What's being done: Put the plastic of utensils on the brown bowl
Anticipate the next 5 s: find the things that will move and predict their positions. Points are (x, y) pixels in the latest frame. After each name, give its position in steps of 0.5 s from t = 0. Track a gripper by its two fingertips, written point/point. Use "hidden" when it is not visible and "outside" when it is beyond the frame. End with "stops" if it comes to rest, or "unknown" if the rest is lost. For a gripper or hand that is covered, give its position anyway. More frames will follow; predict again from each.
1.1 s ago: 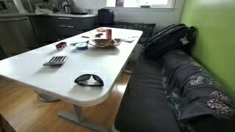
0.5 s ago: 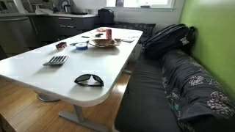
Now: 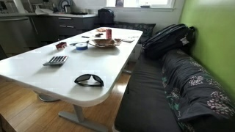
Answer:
gripper: outside outside (52, 4)/(47, 5) (59, 10)/(53, 10) (58, 12)/(54, 12) (63, 25)/(62, 24) (68, 31)/(66, 32) (74, 32)/(72, 31) (80, 38)/(77, 36) (80, 41)/(77, 38) (82, 42)/(79, 40)

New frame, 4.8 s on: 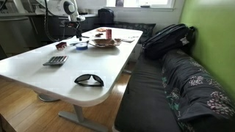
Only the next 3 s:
plastic packet of utensils: (80, 43) (80, 43) (80, 43) (80, 37) (86, 30) (100, 27) (101, 33)
gripper: (81, 41)/(78, 38) (82, 44)/(80, 42) (81, 42)/(80, 41) (80, 38)/(80, 38) (87, 27)/(87, 27) (100, 26)/(100, 26) (101, 32)/(101, 32)

